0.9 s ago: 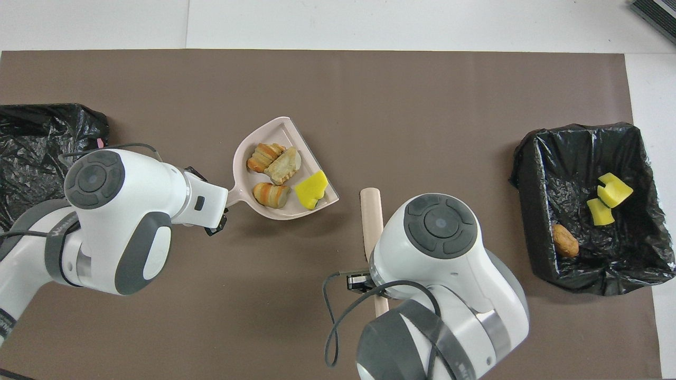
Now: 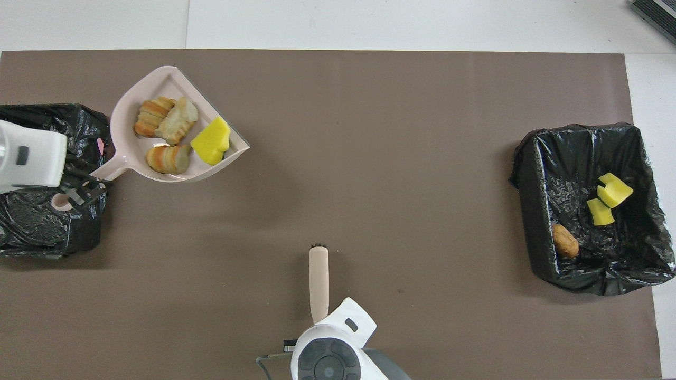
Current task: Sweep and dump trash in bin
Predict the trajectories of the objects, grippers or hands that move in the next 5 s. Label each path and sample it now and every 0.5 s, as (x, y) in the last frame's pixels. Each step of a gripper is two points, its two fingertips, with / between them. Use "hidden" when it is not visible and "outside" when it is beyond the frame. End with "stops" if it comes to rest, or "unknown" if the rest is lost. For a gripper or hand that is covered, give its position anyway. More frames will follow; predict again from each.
pale pink dustpan: (166, 131) (9, 125) (2, 181) hidden hidden hidden (28, 135) (117, 110) (244, 127) (303, 143) (321, 155)
yellow sponge piece: (211, 140) (30, 137) (4, 176) (27, 199) (50, 213) (50, 213) (50, 213) (50, 213) hidden (50, 213) (50, 213)
pale bread piece: (177, 120) (5, 107) hidden hidden (28, 171) stops
striped croissant: (153, 115) hidden hidden hidden (22, 144) stops
striped croissant: (168, 158) (2, 151) hidden hidden (9, 188) stops
robot's left gripper: (30, 174)/(17, 162) outside outside outside outside outside outside (70, 171)/(53, 162) (241, 188)/(225, 184) (309, 199)/(295, 197) (328, 206)/(314, 204)
robot's right gripper: (322, 346)/(310, 346) (333, 338)/(301, 340) (389, 286)/(340, 294) (485, 215)/(435, 231) (570, 185)/(521, 203) (628, 170)/(574, 182) (651, 176)/(594, 180) outside/(617, 193) (667, 192)/(609, 194) stops

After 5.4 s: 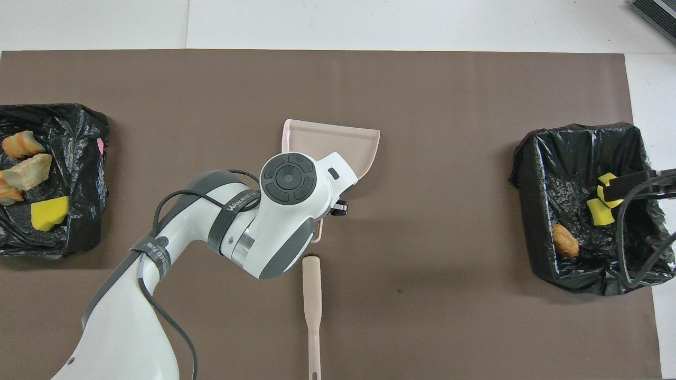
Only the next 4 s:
robot's left gripper: (325, 209)/(312, 208) (331, 206)/(310, 208) (330, 188)/(289, 192) (250, 161)/(206, 160) (160, 178)/(110, 172) (106, 213)/(47, 211) (93, 220)/(33, 219) (66, 208)/(2, 209) (60, 204)/outside

